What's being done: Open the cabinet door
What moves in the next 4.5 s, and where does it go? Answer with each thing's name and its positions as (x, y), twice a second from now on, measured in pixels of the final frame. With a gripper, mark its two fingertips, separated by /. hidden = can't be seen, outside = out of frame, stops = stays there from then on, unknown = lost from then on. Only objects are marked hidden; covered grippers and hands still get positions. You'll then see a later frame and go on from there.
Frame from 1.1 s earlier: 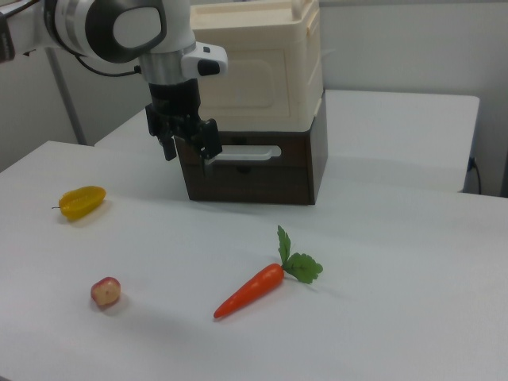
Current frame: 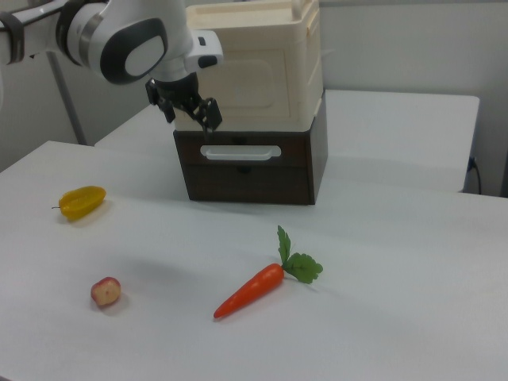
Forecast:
cream cabinet door: (229, 85) (229, 85) (229, 85) (229, 85) (229, 89) (229, 94) (233, 98) (236, 99) stops
gripper: (209, 135)/(174, 121) (196, 102)/(162, 93) (194, 93)/(169, 90) (191, 92)/(182, 91) (185, 95)/(179, 94) (178, 114)/(171, 113) (194, 169)/(173, 165) (212, 185)/(179, 177) (212, 179)/(177, 171) (215, 181)/(180, 172)

